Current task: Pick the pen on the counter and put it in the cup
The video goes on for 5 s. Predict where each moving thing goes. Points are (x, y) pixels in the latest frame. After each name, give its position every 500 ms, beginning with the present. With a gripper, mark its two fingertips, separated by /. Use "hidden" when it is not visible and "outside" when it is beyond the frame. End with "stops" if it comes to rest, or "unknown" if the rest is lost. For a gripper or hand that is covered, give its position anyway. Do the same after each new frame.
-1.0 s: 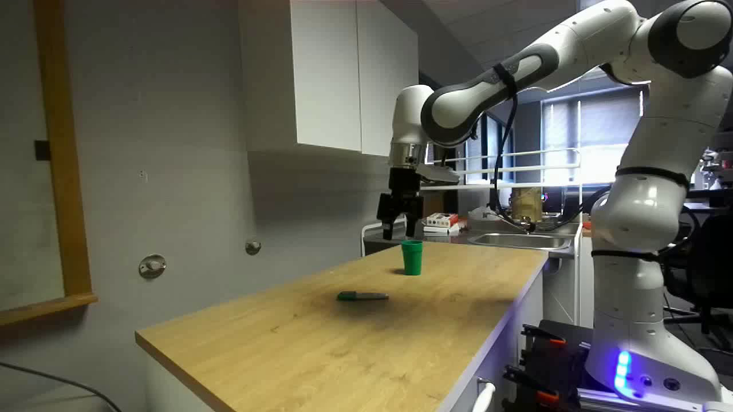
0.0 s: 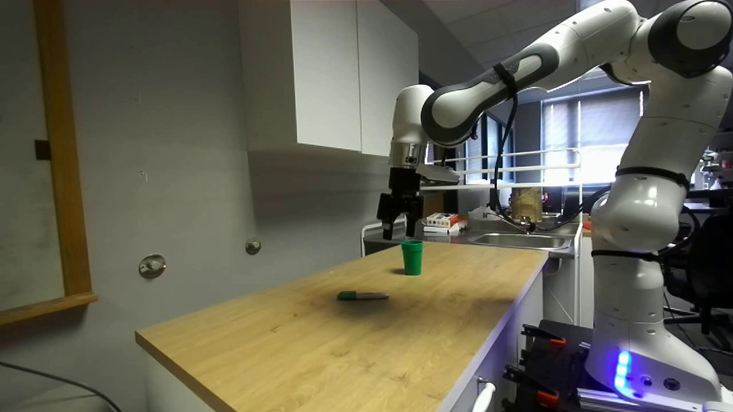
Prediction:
green-capped marker pen: (362, 296) (362, 296) (362, 296) (362, 296) (362, 296) (362, 296) (362, 296) (363, 296) (362, 292) (364, 264) (375, 237)
gripper: (409, 235)/(388, 238) (406, 233)/(387, 238) (386, 237)/(374, 245) (366, 259)/(361, 270) (369, 280)/(367, 292) (366, 284)/(365, 295) (366, 287)/(364, 298) (365, 291)/(364, 298) (364, 292)/(363, 294) (364, 265)/(363, 268) (375, 236)/(372, 238)

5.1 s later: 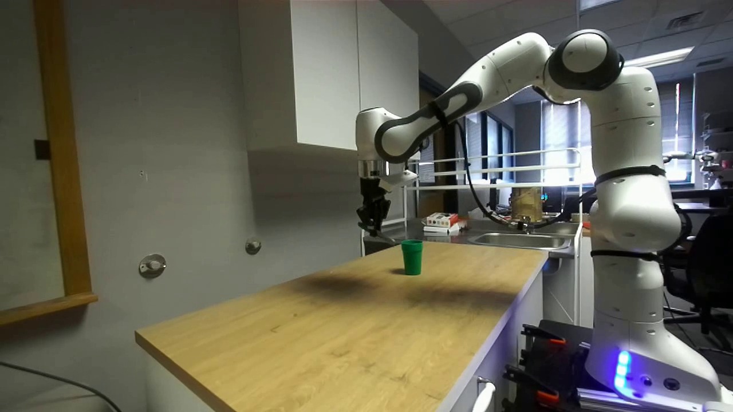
green-capped marker pen: (377, 233) (395, 214) (417, 215) (424, 218) (429, 219) (428, 213) (420, 211) (412, 220) (408, 230) (410, 235) (411, 239)
gripper: (377, 233)/(374, 235) (397, 216)/(393, 218) (417, 214)/(412, 215) (430, 218)/(425, 218) (434, 219)/(429, 220) (433, 208)/(428, 209) (424, 205)/(419, 206) (413, 214)/(408, 216) (410, 221)/(406, 223) stops

